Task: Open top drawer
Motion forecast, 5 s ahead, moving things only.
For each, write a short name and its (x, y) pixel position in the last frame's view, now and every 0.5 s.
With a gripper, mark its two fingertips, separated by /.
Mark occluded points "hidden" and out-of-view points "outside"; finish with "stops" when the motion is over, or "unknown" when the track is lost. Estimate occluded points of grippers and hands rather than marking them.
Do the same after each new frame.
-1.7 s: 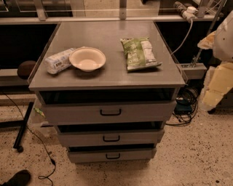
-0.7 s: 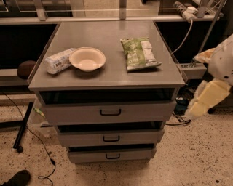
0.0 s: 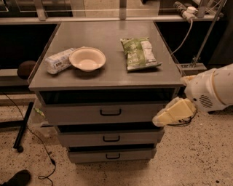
robot gripper: (181, 80)/(155, 123) (176, 81)/(144, 118) (172, 83)/(139, 118) (168, 86)/(138, 122) (160, 92)/(134, 128) (149, 98)/(129, 134) (141, 99)/(124, 135) (138, 97)/(123, 133) (137, 94)/(124, 130) (136, 96)/(125, 130) (135, 99)/(127, 123)

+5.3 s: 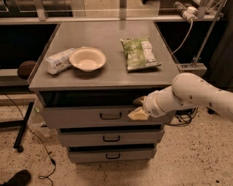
grey top drawer: (108, 101) (108, 104) (108, 105) (108, 106) (108, 106) (108, 107) (108, 110) (108, 115) stops
robot gripper: (134, 102)/(129, 116) (133, 107)/(130, 116) (133, 109)/(131, 116) (134, 109)/(132, 120) (138, 108)/(133, 131) (141, 107)/(133, 142) (140, 113)/(133, 140) (137, 123)/(135, 137) (136, 126)/(135, 138) (135, 125)/(134, 140) (135, 124)/(133, 142)

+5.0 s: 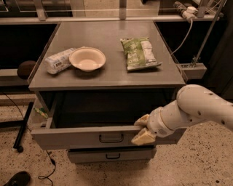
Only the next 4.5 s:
grey top drawer: (108, 116) (108, 116) (108, 119) (109, 128) (109, 133) (109, 135) (109, 138) (109, 140) stops
robot gripper: (135, 124)/(133, 142) (140, 118)/(135, 155) (142, 126)/(137, 159) (141, 143)/(140, 159) (141, 152)/(142, 162) (142, 157)/(142, 167) (143, 161)/(143, 172) (144, 161)/(144, 178) (146, 149)/(145, 183) (147, 141)/(146, 185)

